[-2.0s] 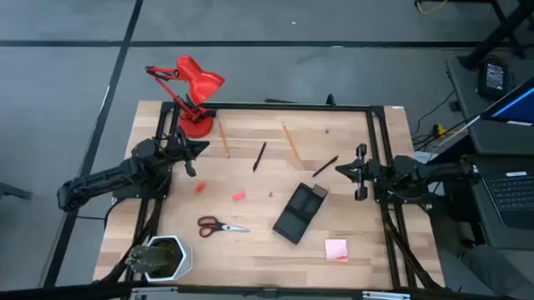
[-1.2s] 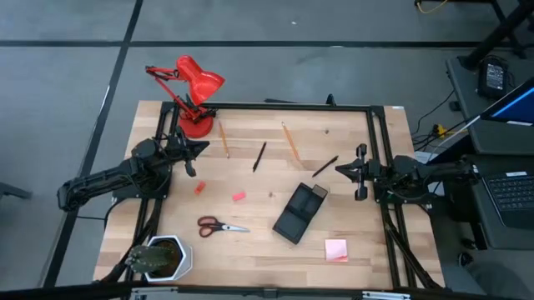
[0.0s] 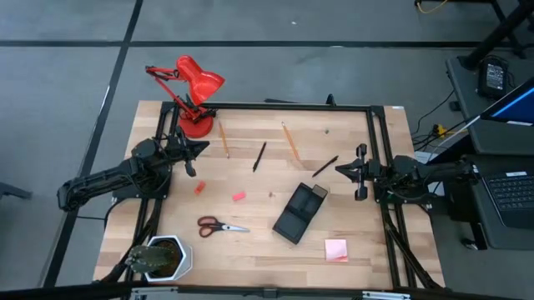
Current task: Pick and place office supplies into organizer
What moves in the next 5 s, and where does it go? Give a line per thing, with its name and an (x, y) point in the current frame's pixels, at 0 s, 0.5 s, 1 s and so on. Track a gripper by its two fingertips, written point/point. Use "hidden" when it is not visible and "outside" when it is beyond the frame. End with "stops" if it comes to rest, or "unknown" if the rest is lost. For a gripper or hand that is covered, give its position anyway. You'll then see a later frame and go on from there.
robot's left gripper: (210, 143)/(210, 144) (210, 143)/(210, 144) (210, 143)/(210, 144) (210, 143)/(210, 144) (210, 143)/(210, 144) (210, 143)/(210, 144) (211, 149)/(212, 150) (215, 155)/(215, 155) (220, 153)/(220, 153) stops
robot's right gripper: (335, 169)/(335, 167) (335, 169)/(335, 167) (335, 169)/(335, 167) (335, 169)/(335, 167) (335, 169)/(335, 167) (335, 169)/(335, 167) (336, 167)/(336, 166) (335, 156)/(335, 156) (326, 150)/(326, 150) (324, 144)/(324, 144) (325, 139)/(325, 139)

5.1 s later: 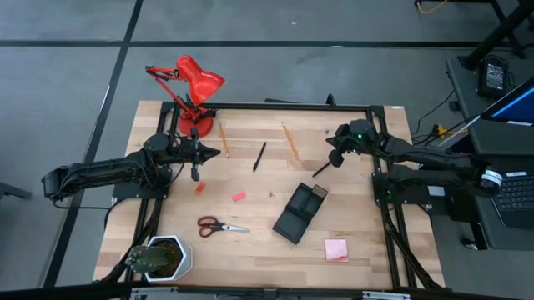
robot's right gripper: (326, 139)/(326, 139) (330, 137)/(331, 135) (328, 141)/(333, 135) (325, 135)/(330, 128) (326, 133)/(331, 126) (325, 135)/(329, 128) (325, 135)/(329, 128) (324, 136)/(328, 128) (326, 137)/(329, 131) (325, 136)/(328, 130) (321, 138)/(324, 132)

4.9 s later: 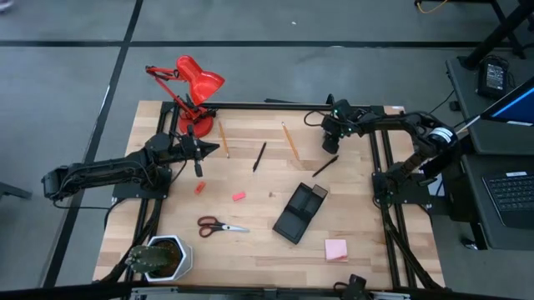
robot's right gripper: (322, 139)/(325, 133) (322, 139)/(324, 133) (324, 139)/(326, 133) (324, 138)/(326, 134) (324, 137)/(325, 134) (323, 137)/(324, 134) (321, 135)/(322, 133) (315, 135)/(316, 133) (305, 146)/(305, 144) (301, 169)/(301, 166) (300, 185)/(301, 182)

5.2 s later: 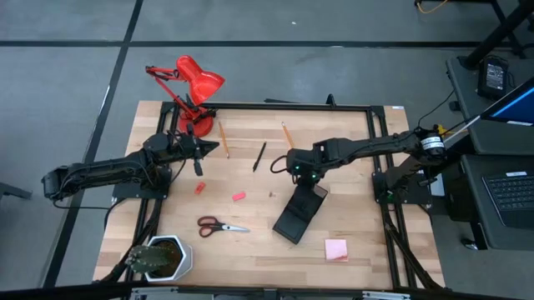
robot's right gripper: (299, 188)/(300, 185) (295, 187)/(296, 184) (294, 187)/(295, 184) (298, 191)/(299, 188) (301, 194)/(302, 191) (299, 195)/(300, 192) (299, 196)/(300, 194) (299, 197)/(300, 193) (300, 198)/(302, 191) (292, 181)/(293, 174) (289, 158)/(289, 155)

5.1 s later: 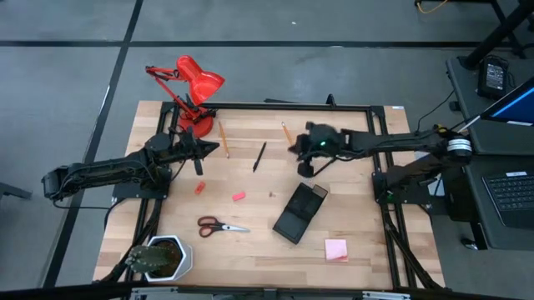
robot's left gripper: (220, 145)/(220, 145) (221, 148)/(221, 148) (227, 146)/(227, 146) (228, 148)/(228, 148) (223, 143)/(224, 143) (221, 144)/(227, 147) (220, 147)/(227, 148) (224, 145)/(231, 146) (221, 148)/(227, 149) (218, 151)/(224, 153) (221, 153)/(223, 154)
robot's right gripper: (288, 149)/(288, 148) (292, 144)/(292, 143) (296, 136)/(296, 135) (299, 129)/(299, 128) (302, 125)/(302, 124) stops

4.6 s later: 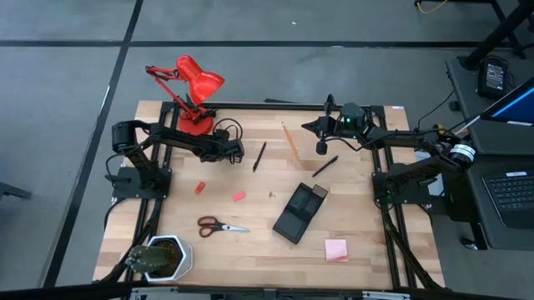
orange pencil: (224, 139) (226, 141) (229, 151) (231, 157) (229, 153) (228, 149) (227, 149) (227, 149) (231, 146) (253, 143) (275, 142)
robot's left gripper: (219, 152)/(224, 153) (221, 154)/(223, 154) (219, 162)/(221, 162) (220, 169)/(222, 170) (218, 171)/(221, 172) (218, 170)/(221, 171) (219, 170)/(221, 171) (220, 168)/(221, 169) (223, 162)/(224, 163) (249, 156)/(250, 157) (268, 147)/(268, 148)
robot's right gripper: (302, 125)/(302, 125) (302, 125)/(302, 125) (302, 126)/(302, 125) (302, 126)/(302, 125) (302, 127)/(302, 126) (302, 127)/(302, 126) (302, 127)/(302, 126) (302, 127)/(302, 126) (302, 127)/(302, 126) (300, 130)/(300, 130) (298, 149)/(297, 144)

